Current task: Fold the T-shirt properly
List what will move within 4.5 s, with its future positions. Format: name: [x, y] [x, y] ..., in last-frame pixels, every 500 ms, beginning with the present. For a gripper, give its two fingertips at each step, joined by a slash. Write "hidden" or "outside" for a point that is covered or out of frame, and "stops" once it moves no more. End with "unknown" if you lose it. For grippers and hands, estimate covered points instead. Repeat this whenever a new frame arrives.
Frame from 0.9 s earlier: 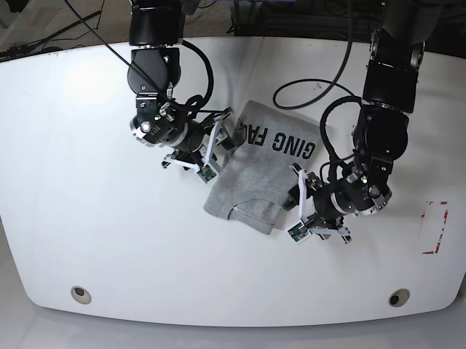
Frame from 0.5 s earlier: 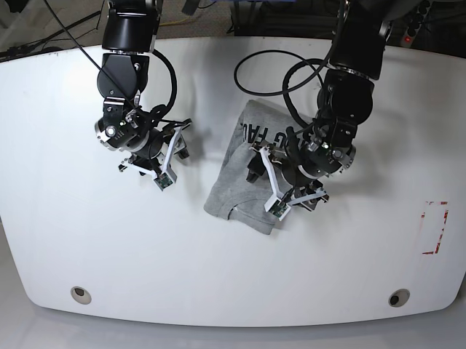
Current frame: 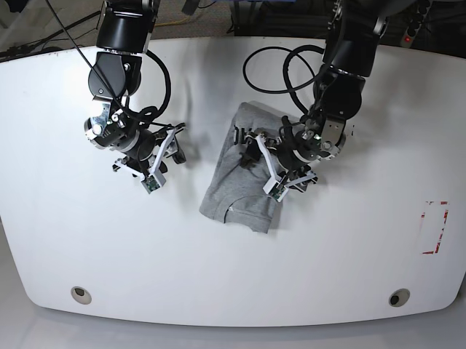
grey T-shirt: [253, 167] [379, 169] [441, 139] [465, 127] stops
robot's left gripper: [277, 178]/[252, 163] [401, 173]/[375, 163] outside/[451, 130] outside/[459, 163] [400, 190]/[368, 183] [366, 113]/[335, 108] [357, 23]/[328, 17] outside outside [346, 7]/[325, 6]
robot's right gripper: [177, 164]/[162, 171] [172, 167]/[157, 174] [171, 167]/[156, 174] [169, 175]/[154, 182] [157, 172]/[141, 178] [120, 112]/[104, 114] [124, 35]/[109, 35] outside outside [175, 11]/[161, 11]

